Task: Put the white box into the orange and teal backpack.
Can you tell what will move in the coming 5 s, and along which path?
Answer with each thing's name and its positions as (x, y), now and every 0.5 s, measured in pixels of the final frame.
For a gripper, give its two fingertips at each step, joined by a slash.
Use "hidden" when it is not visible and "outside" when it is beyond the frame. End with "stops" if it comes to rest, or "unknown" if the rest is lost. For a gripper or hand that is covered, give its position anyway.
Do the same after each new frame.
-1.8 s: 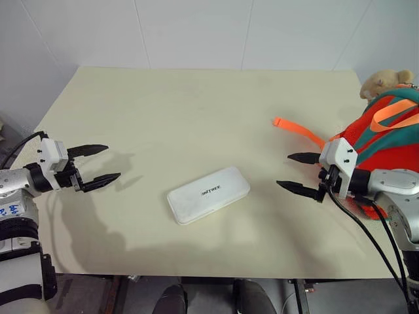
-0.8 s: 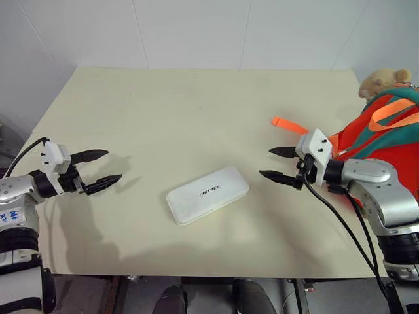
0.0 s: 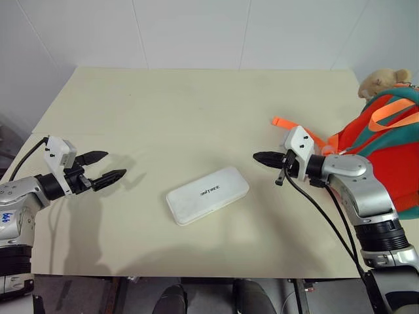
white box: (208, 196) (208, 196) (207, 196) (205, 196) (200, 197) (196, 198) (195, 199) (194, 199) (196, 197) (197, 196) (201, 197)
left gripper: (126, 171)/(109, 153) (127, 172)/(125, 170) (146, 186)/(144, 184) (164, 200)/(163, 198) (175, 211)/(174, 209) (160, 210)/(159, 208) (155, 205)/(153, 204) (152, 203)/(150, 201) (156, 200)/(154, 198) (159, 196)/(157, 194) (163, 196)/(161, 194)
right gripper: (253, 156)/(253, 154) (251, 154)/(253, 153) (247, 163)/(248, 162) (243, 173)/(244, 171) (238, 183)/(239, 181) (234, 186)/(236, 184) (233, 188)/(234, 186) (233, 189)/(234, 187) (235, 192)/(236, 190) (237, 196)/(238, 194) (241, 198)/(242, 196)

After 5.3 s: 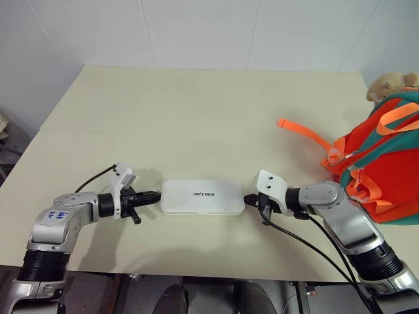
white box: (202, 198) (202, 198) (202, 198) (202, 198) (202, 198) (201, 198) (200, 198) (199, 201) (192, 201) (197, 200) (199, 198)
orange and teal backpack: (389, 158) (389, 158) (389, 158) (389, 158) (389, 158) (389, 158) (389, 158) (389, 158) (382, 152) (389, 158) (389, 158)
beige plush keychain: (388, 88) (388, 88) (388, 88) (388, 88) (388, 88) (388, 88) (388, 88) (388, 88) (375, 84) (384, 87) (388, 89)
left gripper: (164, 196)/(162, 194) (158, 189)/(153, 182) (151, 184)/(136, 171) (154, 186)/(141, 176) (161, 187)/(148, 178) (167, 188)/(155, 181) (174, 190)/(162, 184) (177, 191)/(166, 184) (160, 199)/(153, 193) (166, 201)/(158, 197) (172, 197)/(162, 193)
right gripper: (242, 200)/(244, 198) (245, 195)/(249, 182) (249, 192)/(257, 169) (246, 194)/(255, 173) (246, 198)/(254, 177) (243, 199)/(251, 177) (240, 199)/(247, 177) (240, 199)/(245, 177) (240, 196)/(249, 175) (236, 192)/(244, 171) (237, 192)/(244, 171)

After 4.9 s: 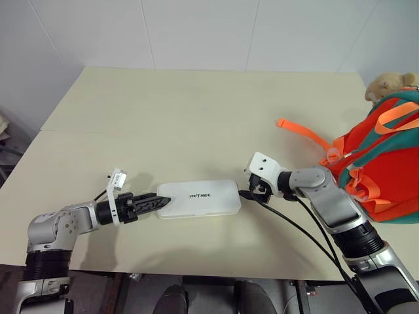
white box: (198, 199) (200, 196) (202, 196) (206, 196) (199, 192) (197, 191) (188, 191) (186, 188) (187, 186) (190, 183) (190, 179)
beige plush keychain: (388, 89) (388, 89) (388, 89) (388, 89) (388, 89) (385, 88) (380, 85) (379, 84) (380, 85) (383, 86) (385, 87)
left gripper: (172, 199)/(162, 194) (173, 191)/(165, 189) (174, 194)/(166, 190) (177, 197)/(169, 190) (192, 196)/(183, 193) (190, 194)/(182, 191) (177, 198)/(170, 195) (170, 190)/(163, 189) (167, 183)/(161, 183) (166, 178)/(160, 179) (166, 178)/(160, 179)

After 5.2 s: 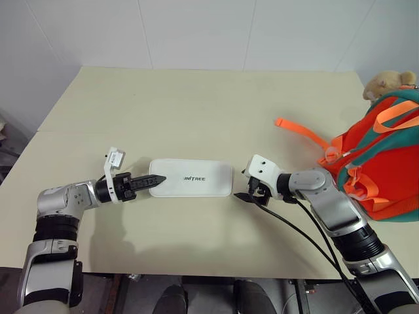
white box: (191, 178) (196, 159) (197, 145) (207, 146) (216, 148) (213, 152) (211, 155) (203, 154) (187, 147) (173, 140) (164, 140)
orange and teal backpack: (389, 158) (389, 158) (389, 158) (389, 158) (389, 158) (389, 158) (388, 157) (384, 151) (363, 143) (321, 141) (285, 150)
beige plush keychain: (386, 87) (386, 87) (391, 89) (388, 88) (386, 87) (386, 87) (386, 86) (381, 83) (340, 82) (267, 90) (209, 114)
left gripper: (166, 178)/(160, 179) (172, 161)/(166, 165) (171, 152)/(166, 160) (178, 152)/(173, 161) (186, 153)/(180, 162) (184, 156)/(179, 165) (182, 160)/(177, 168) (175, 160)/(169, 169) (159, 152)/(154, 163) (145, 145)/(141, 156) (136, 143)/(132, 154)
right gripper: (233, 194)/(241, 172) (241, 192)/(250, 171) (256, 176)/(274, 158) (306, 172)/(334, 163) (344, 165)/(381, 165) (340, 150)/(372, 151) (342, 138)/(363, 138) (338, 130)/(344, 129) (299, 128)/(302, 126) (253, 144)/(256, 139) (234, 177)/(235, 170)

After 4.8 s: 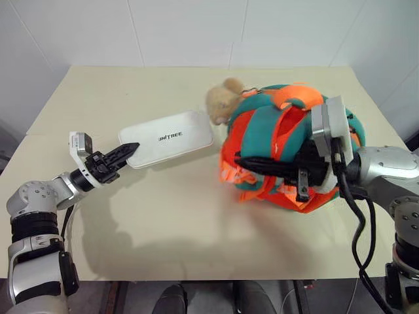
white box: (167, 139) (164, 136) (164, 130) (150, 132) (160, 137) (172, 137) (177, 132) (202, 125) (230, 139) hidden hidden
orange and teal backpack: (292, 147) (281, 154) (274, 162) (274, 159) (276, 158) (276, 160) (274, 157) (274, 157) (273, 156) stops
beige plush keychain: (225, 102) (205, 120) (198, 131) (214, 159) (219, 160) (218, 165) (208, 152) (211, 156) (208, 154) (208, 155) (205, 156)
left gripper: (140, 143)/(136, 154) (135, 140)/(130, 151) (132, 133)/(127, 145) (111, 133)/(106, 140) (122, 139)/(112, 137) (135, 136)/(124, 122) (144, 129)/(136, 113) (172, 119)/(164, 101) (203, 132)/(198, 116) (230, 144)/(225, 131) (247, 147)/(242, 135)
right gripper: (234, 161)/(236, 154) (235, 189)/(236, 182) (237, 209)/(238, 201) (239, 202)/(240, 195) (238, 198)/(239, 192) (237, 198)/(238, 191) (234, 195)/(235, 188) (232, 192)/(232, 186) (231, 192)/(232, 186) (229, 192)/(230, 185) (228, 192)/(228, 185)

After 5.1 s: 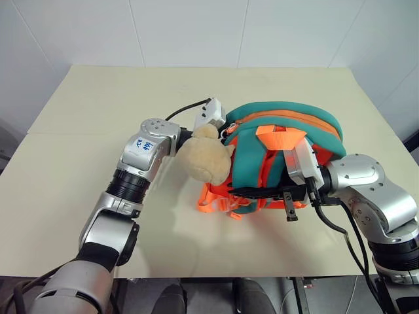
orange and teal backpack: (270, 157) (266, 156) (260, 154) (260, 154) (259, 154) (259, 153) (259, 152) (259, 152) (258, 152) (254, 151) (246, 148)
beige plush keychain: (204, 156) (203, 151) (201, 159) (207, 156) (204, 158) (207, 157) (212, 155) (218, 157) (210, 152) (176, 137) (153, 138)
left gripper: (251, 148)/(245, 136) (238, 155)/(243, 126) (204, 163)/(207, 127) (194, 158)/(189, 127) (192, 182)/(185, 145) (200, 182)/(190, 143) (210, 180)/(197, 141) (222, 172)/(208, 147) (208, 162)/(199, 150) (173, 145)/(167, 133) (150, 145)/(145, 133)

